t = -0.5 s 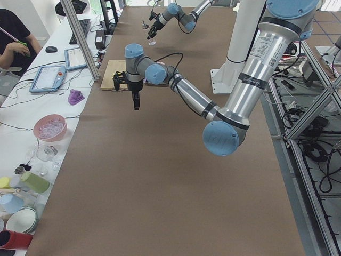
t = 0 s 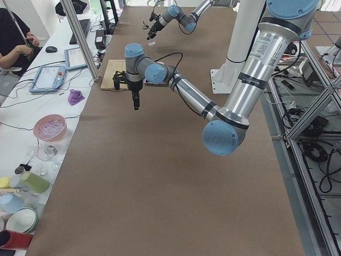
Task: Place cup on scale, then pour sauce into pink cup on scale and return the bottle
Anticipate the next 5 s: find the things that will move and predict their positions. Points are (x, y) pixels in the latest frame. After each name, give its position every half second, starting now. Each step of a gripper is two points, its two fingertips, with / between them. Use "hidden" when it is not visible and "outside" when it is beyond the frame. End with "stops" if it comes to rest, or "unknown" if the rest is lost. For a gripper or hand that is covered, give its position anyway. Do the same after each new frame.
robot's right gripper: (148, 39)/(149, 35) (149, 42)/(150, 37) (149, 42)/(150, 37) (150, 43)/(150, 38) (150, 43)/(150, 38) (150, 43)/(151, 38) (151, 42)/(152, 38) (152, 43)/(153, 36) (156, 41)/(157, 35) (163, 40)/(162, 33) (170, 32)/(170, 26)

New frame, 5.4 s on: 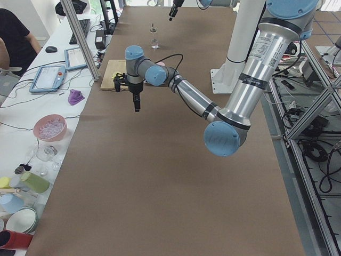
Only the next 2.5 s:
robot's left gripper: (137, 111)/(136, 100) (137, 110)/(136, 99) (125, 115)/(126, 103) (119, 141)/(121, 126) (132, 179)/(132, 160) (137, 186)/(137, 166)
robot's right gripper: (170, 20)/(170, 15) (166, 6)/(165, 1) (167, 5)/(165, 0) (170, 8)/(168, 4) (171, 6)/(171, 3) (169, 3)/(169, 0)

